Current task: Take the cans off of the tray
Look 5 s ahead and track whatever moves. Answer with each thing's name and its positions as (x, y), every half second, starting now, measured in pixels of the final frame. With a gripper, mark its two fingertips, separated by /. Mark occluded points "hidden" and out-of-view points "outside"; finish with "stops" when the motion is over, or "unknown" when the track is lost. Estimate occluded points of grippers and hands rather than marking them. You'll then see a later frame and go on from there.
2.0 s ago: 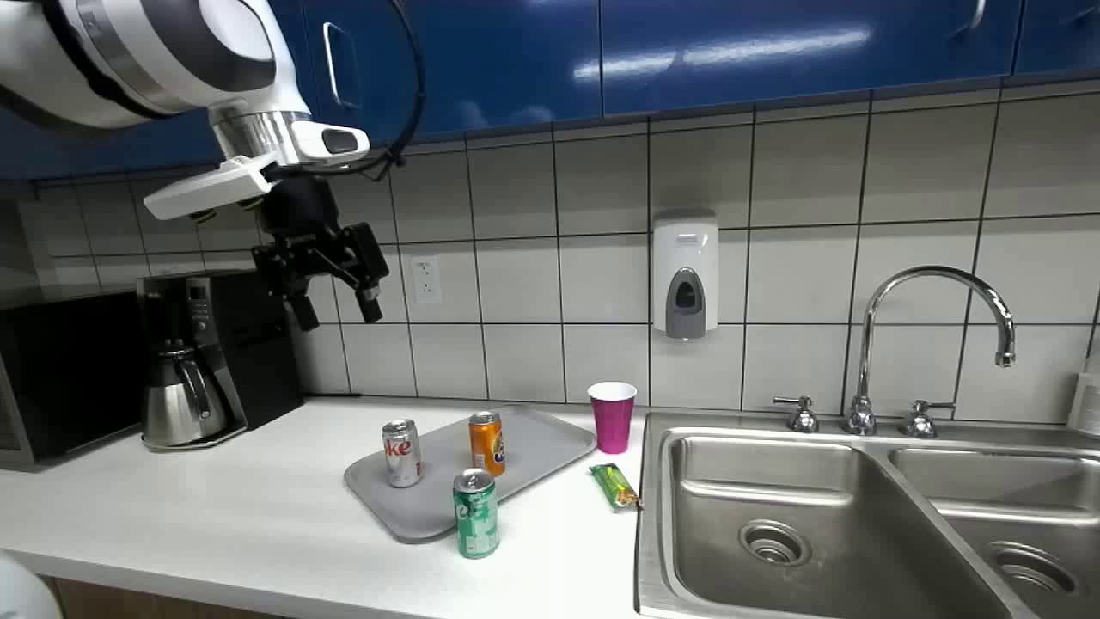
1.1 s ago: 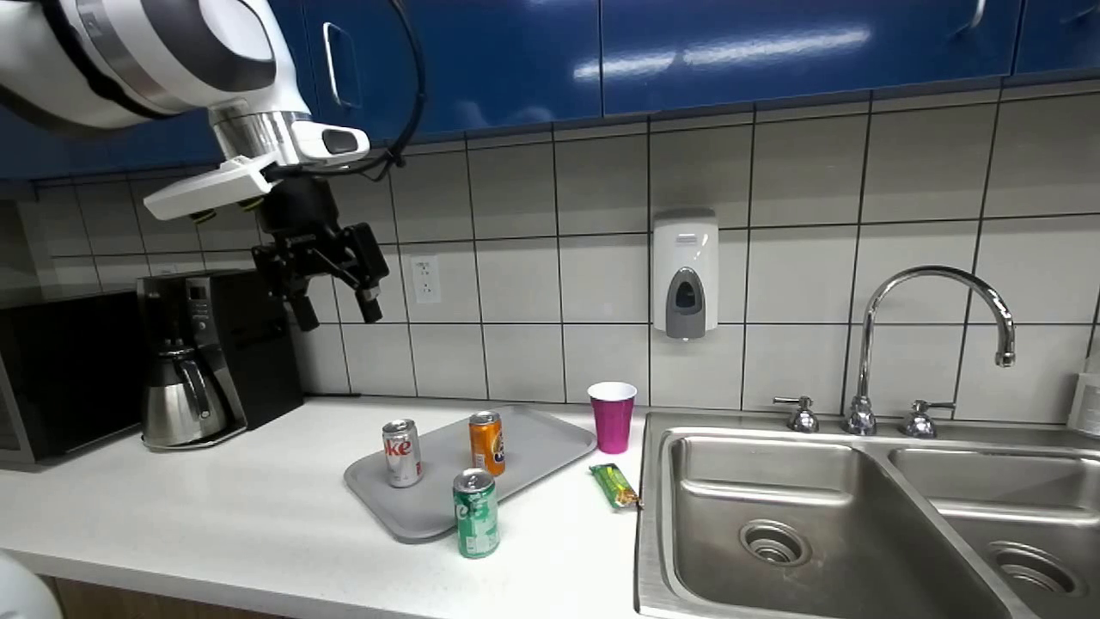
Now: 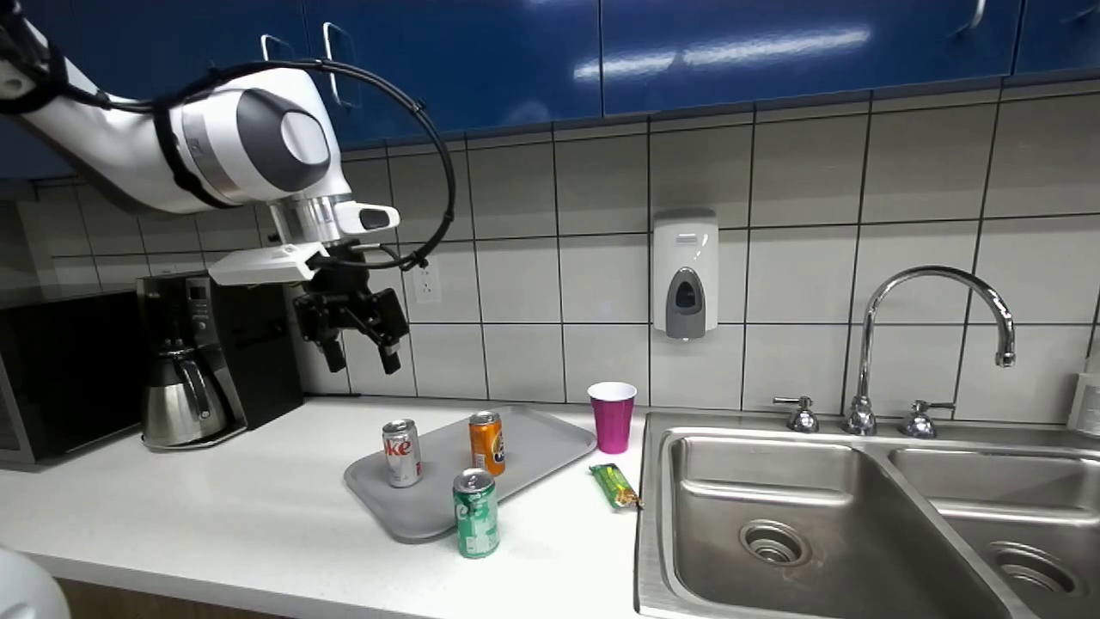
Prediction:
gripper: (394, 369)/(341, 370) (407, 376)/(357, 374) (419, 388)/(372, 384) (437, 400)/(394, 394) (448, 406)/(406, 400) (455, 411)/(413, 404) (468, 414)/(428, 408) (488, 421)/(449, 414) (499, 427)/(461, 422) stops

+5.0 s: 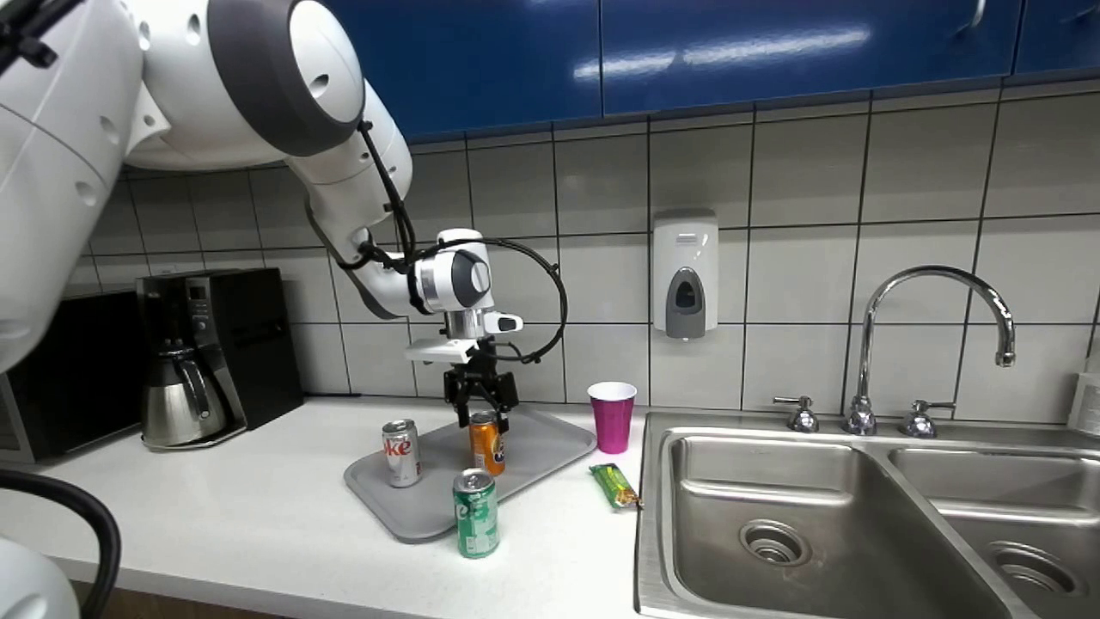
orange Fanta can: (486, 444) (486, 444) (489, 442) (495, 438) (501, 435) (516, 437) (538, 442) (552, 453) (556, 462) (559, 470) (559, 475)
gripper: (504, 432)/(466, 428) (500, 435)/(475, 432) (500, 433)/(474, 431) (501, 428)/(475, 426) (511, 423)/(486, 421) (531, 427)/(505, 424) (553, 431)/(527, 427) (568, 445)/(541, 439) (571, 454)/(544, 447) (574, 460)/(546, 453) (581, 456)/(541, 445)

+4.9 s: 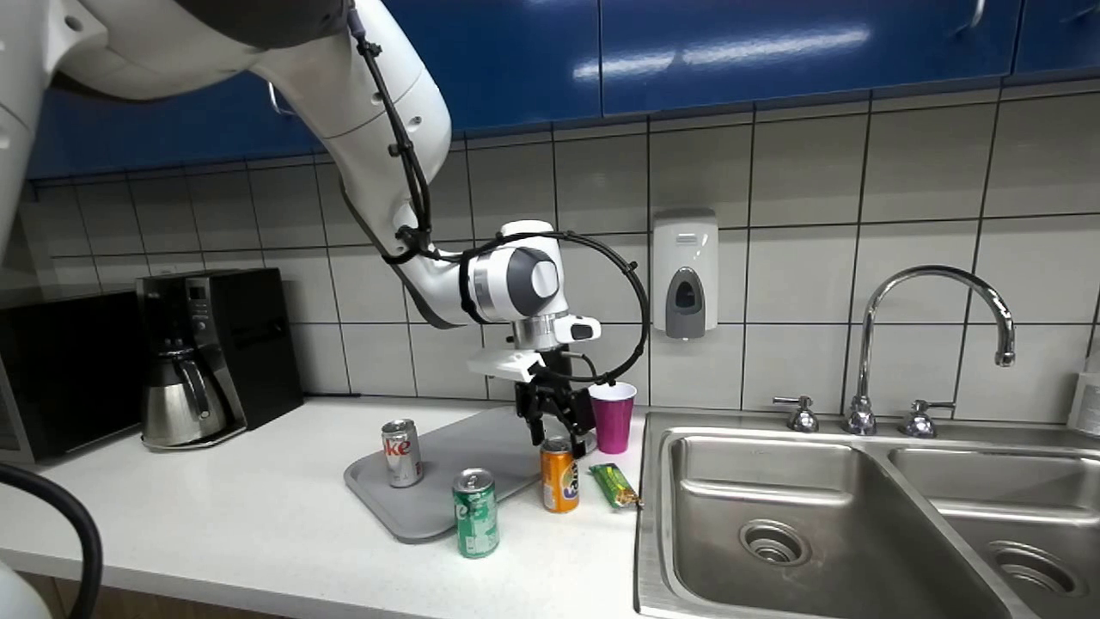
gripper: (580, 456)/(540, 446) (587, 443)/(547, 432) (590, 425)/(549, 414) (572, 407)/(531, 400) (538, 394)/(497, 390) (511, 390)/(469, 388) (484, 389)/(442, 388) (453, 390)/(410, 390) (416, 401)/(371, 403) (412, 415)/(366, 417) (411, 429)/(363, 432)

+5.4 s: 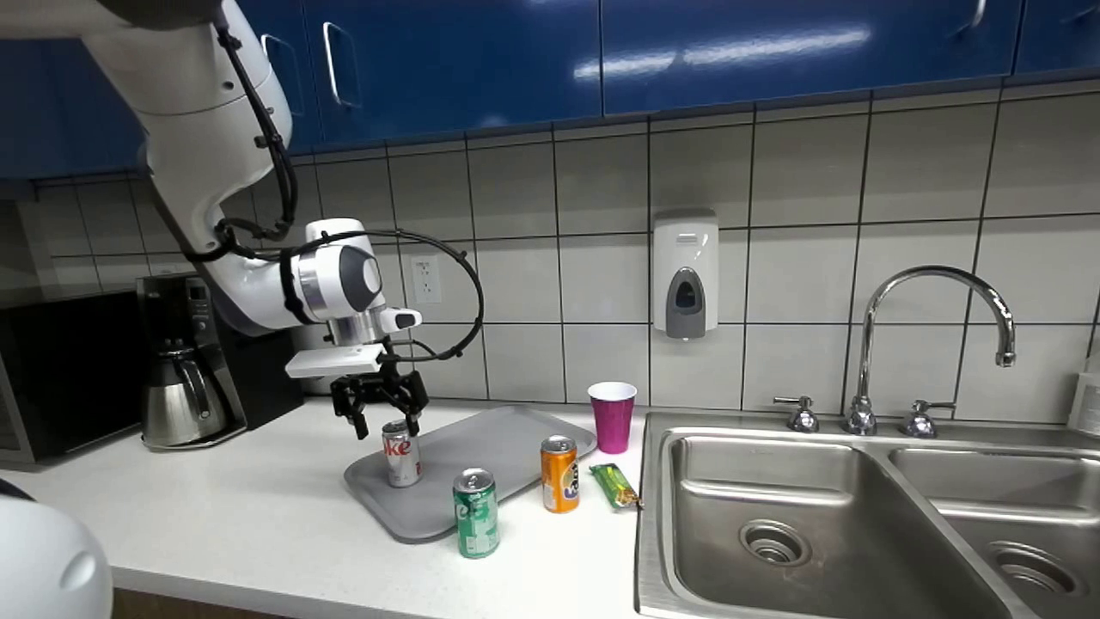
silver Diet Coke can: (402, 454) (402, 454) (402, 454) (404, 454) (406, 453) (400, 450) (383, 447) (360, 447) (337, 451) (314, 462) (300, 474)
gripper: (414, 433)/(366, 437) (419, 434)/(371, 440) (427, 439)/(379, 445) (430, 442)/(384, 448) (424, 447)/(392, 451) (420, 445)/(388, 449) (402, 437)/(369, 442) (380, 438)/(347, 444) (358, 442)/(323, 448) (337, 451)/(300, 458) (321, 465)/(282, 472)

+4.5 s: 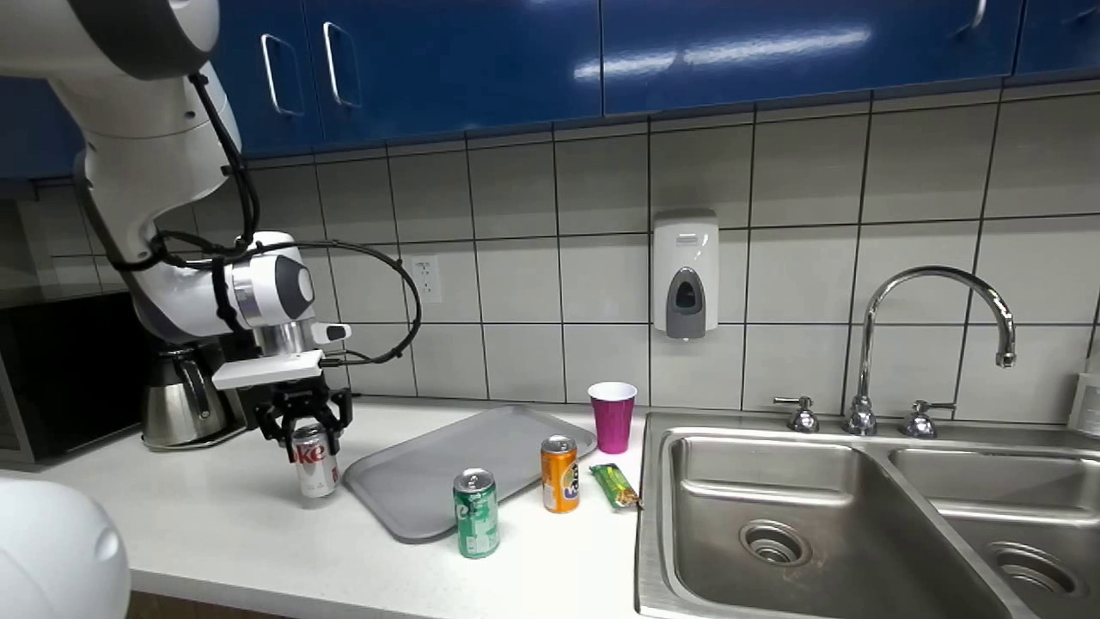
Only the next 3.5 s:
silver Diet Coke can: (313, 463) (299, 474) (287, 486) stops
gripper: (336, 452)/(299, 459) (320, 466)/(281, 473) (310, 476)/(271, 481) (313, 476)/(265, 483) (318, 467)/(259, 475) (319, 444)/(261, 452) (326, 427)/(269, 432) (338, 418)/(284, 421)

